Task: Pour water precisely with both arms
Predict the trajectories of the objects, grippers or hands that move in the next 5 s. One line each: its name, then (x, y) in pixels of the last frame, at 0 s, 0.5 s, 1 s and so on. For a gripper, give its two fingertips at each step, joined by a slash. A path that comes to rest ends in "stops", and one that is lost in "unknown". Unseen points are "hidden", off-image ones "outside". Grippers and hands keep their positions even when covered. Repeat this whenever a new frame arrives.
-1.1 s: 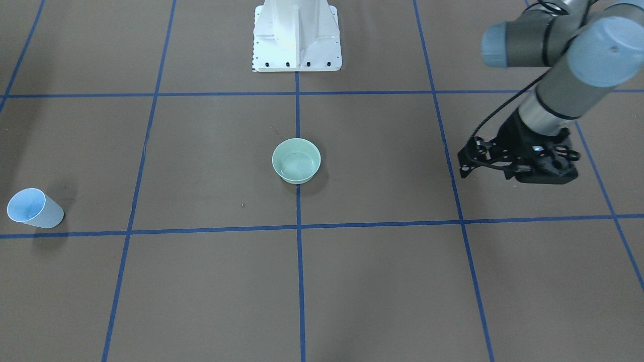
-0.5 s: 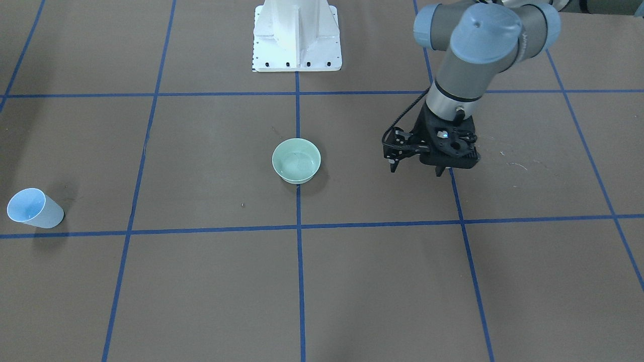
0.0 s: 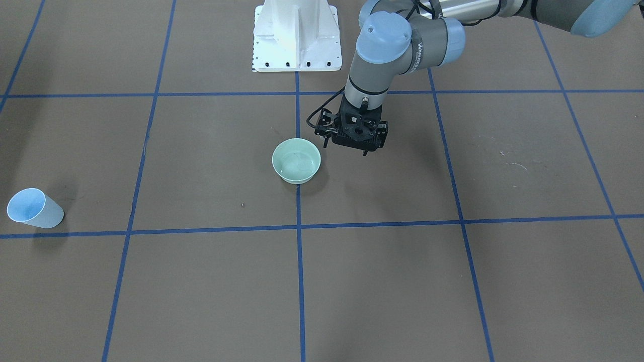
pale green bowl: (297, 161) (297, 161) (297, 161) (297, 161) (295, 160) (292, 158) (325, 157) (382, 155) (439, 153) (471, 152) (489, 153)
robot's left gripper: (363, 154)/(327, 147) (353, 150)/(318, 149) (336, 155)/(303, 156) (334, 163)/(307, 164) (319, 165)/(316, 164) (313, 159)/(312, 158) (329, 156)/(328, 156) (388, 157)/(387, 157) (463, 156)/(462, 156) (506, 153)/(505, 153) (516, 158)/(515, 158)

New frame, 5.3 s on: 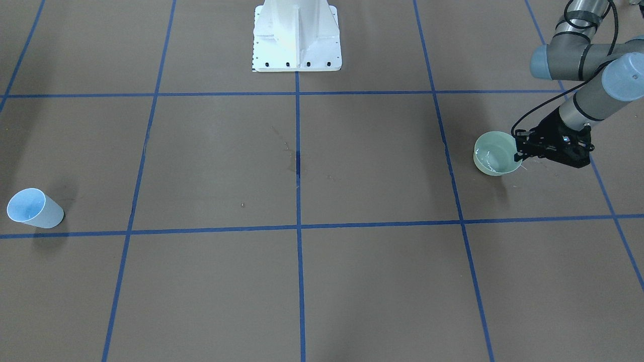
robot's left gripper: (517, 159)/(517, 159) (530, 160)/(512, 155) (599, 162)/(565, 152) outside outside outside outside outside outside outside outside

